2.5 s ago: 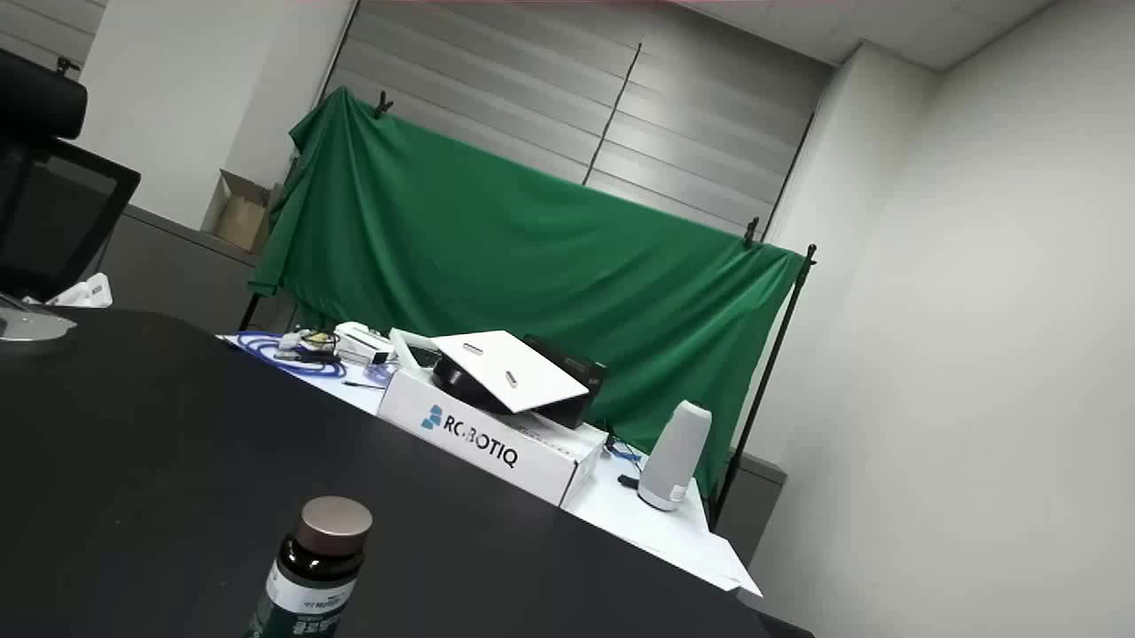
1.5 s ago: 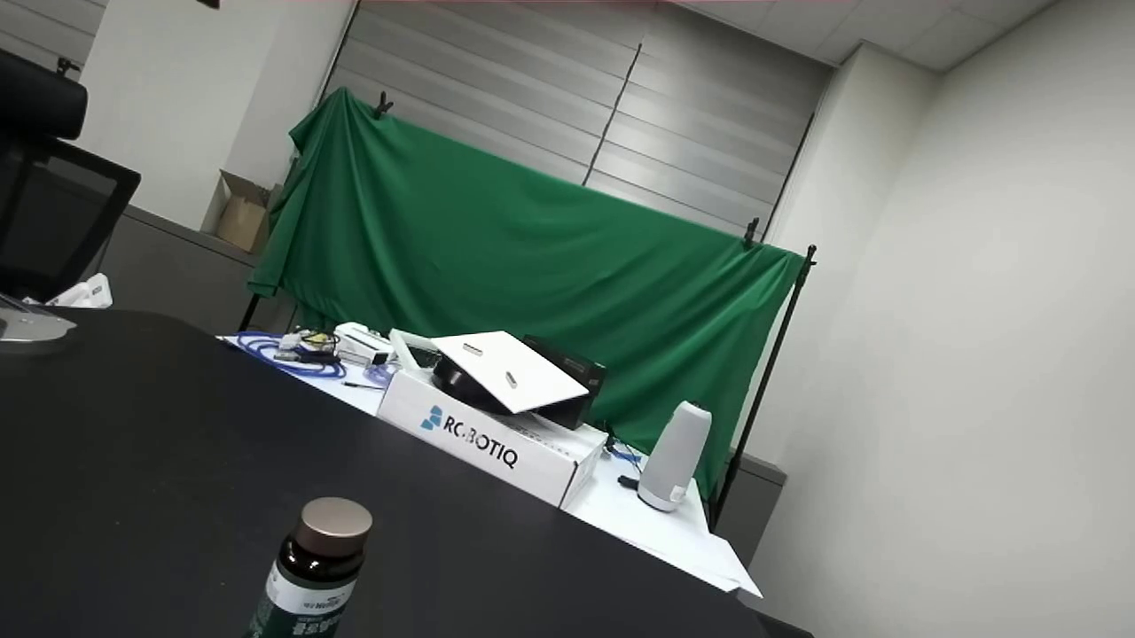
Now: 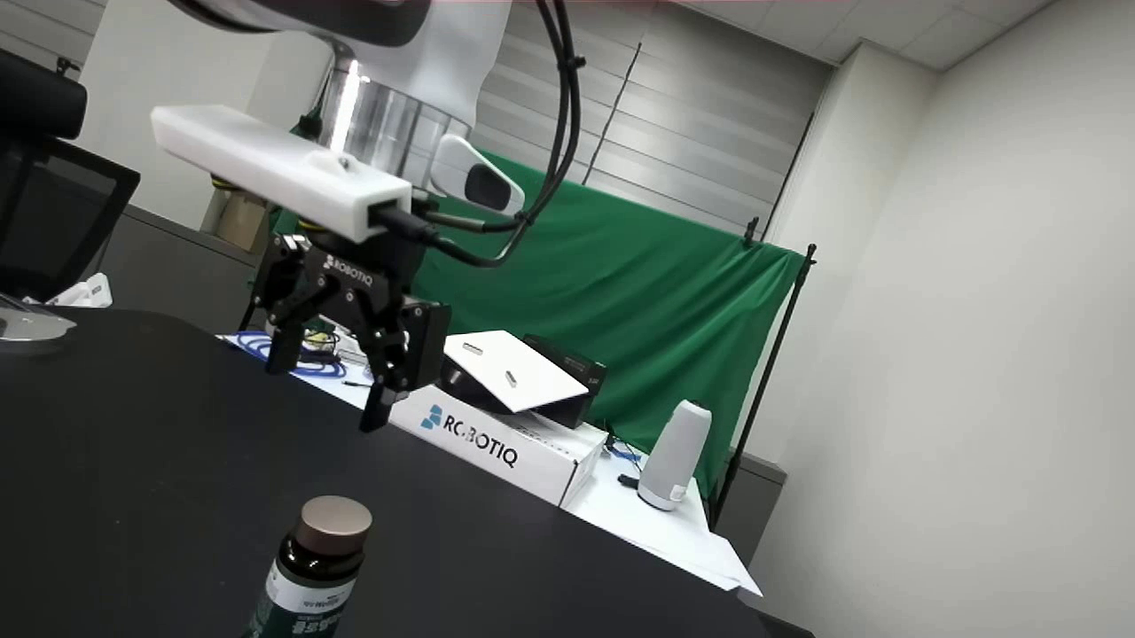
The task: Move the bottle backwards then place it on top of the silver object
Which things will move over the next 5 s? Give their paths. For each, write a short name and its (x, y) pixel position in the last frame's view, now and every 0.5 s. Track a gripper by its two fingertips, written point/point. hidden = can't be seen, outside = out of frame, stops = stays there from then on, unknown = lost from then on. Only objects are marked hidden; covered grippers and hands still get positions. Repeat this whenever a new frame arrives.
gripper: (373, 422)/(287, 372) (373, 430)/(287, 380) (354, 452)/(266, 403) (376, 479)/(288, 436) (392, 493)/(307, 452) (390, 499)/(307, 460) (384, 519)/(302, 479) (376, 535)/(292, 494) (371, 542)/(288, 500) (373, 537)/(291, 497) (355, 541)/(300, 514)

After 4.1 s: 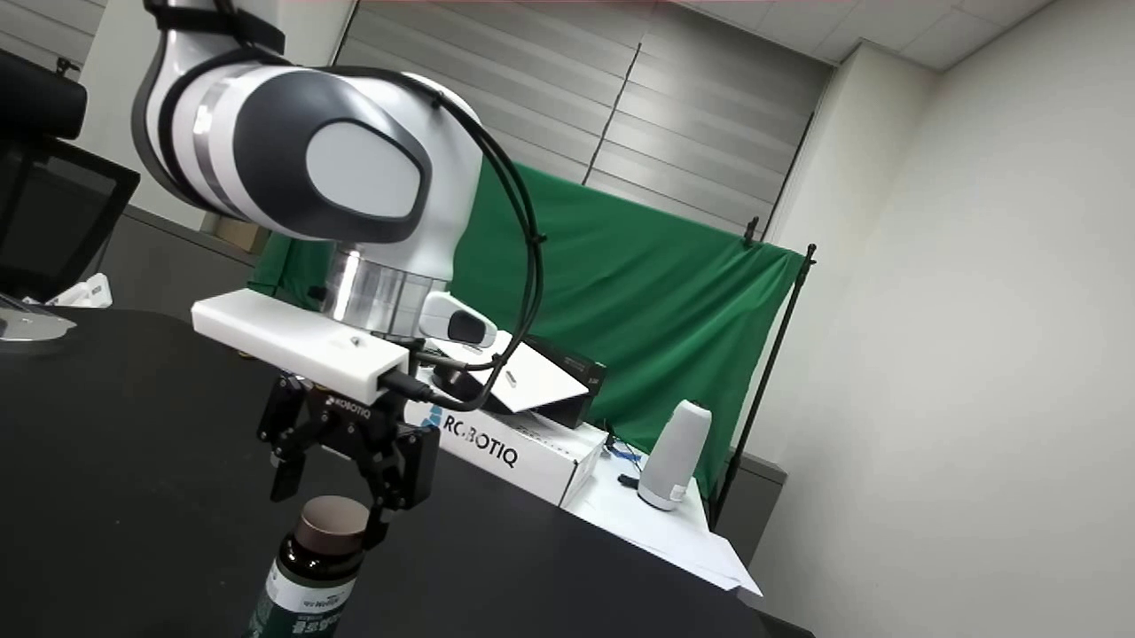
brown bottle with green label: (310, 583) (308, 578) (306, 572) (304, 560) (310, 457) (304, 375) (292, 346) (284, 338) (338, 330) (362, 349) (375, 378)
gripper: (371, 542)/(288, 500) (373, 537)/(290, 497) (354, 541)/(301, 514) (357, 528)/(305, 502) (358, 427)/(308, 408) (350, 339)/(301, 322) (325, 311)/(276, 294) (325, 311)/(276, 295) (367, 305)/(321, 291) (421, 318)/(381, 307) (425, 360)/(388, 349)

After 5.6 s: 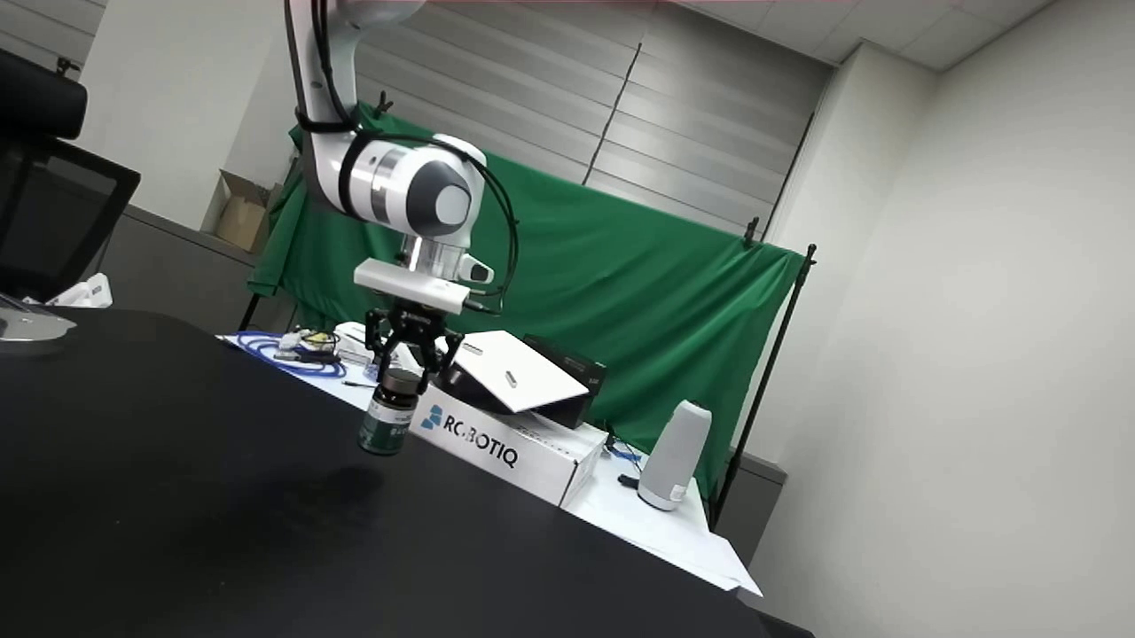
brown bottle with green label: (390, 413) (390, 430) (392, 442) (392, 447) (392, 447) (392, 447) (392, 447) (393, 445) (396, 438) (400, 426) (381, 354)
gripper: (420, 395)/(384, 384) (420, 412)/(385, 401) (421, 424)/(386, 413) (433, 427)/(386, 410) (456, 405)/(403, 386) (451, 407)/(397, 386) (439, 425)/(385, 403) (432, 428)/(378, 405) (423, 431)/(383, 415) (427, 412)/(392, 399) (413, 335)/(378, 325)

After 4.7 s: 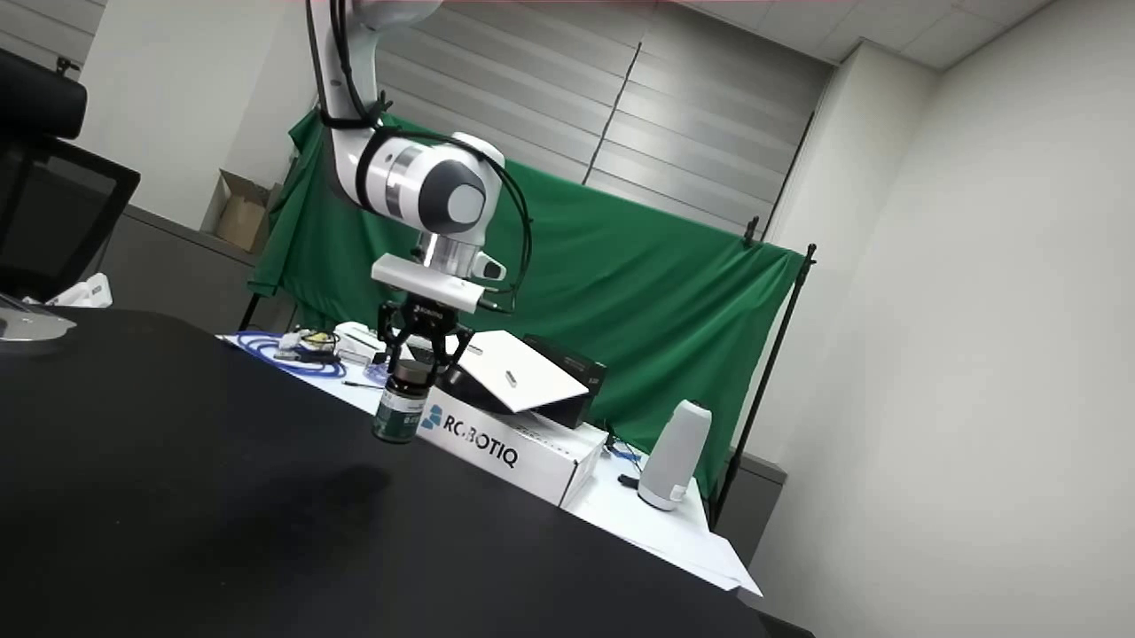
brown bottle with green label: (403, 402) (366, 333) (276, 310) (190, 290) (105, 281) (33, 280) (5, 285) stops
gripper: (429, 388)/(394, 376) (393, 316)/(356, 307) (302, 290)/(260, 282) (220, 269)/(174, 259) (134, 260)/(80, 248) (62, 256)/outside (36, 260)/outside (45, 264)/outside (74, 253)/outside (88, 234)/outside (99, 203)/(10, 185)

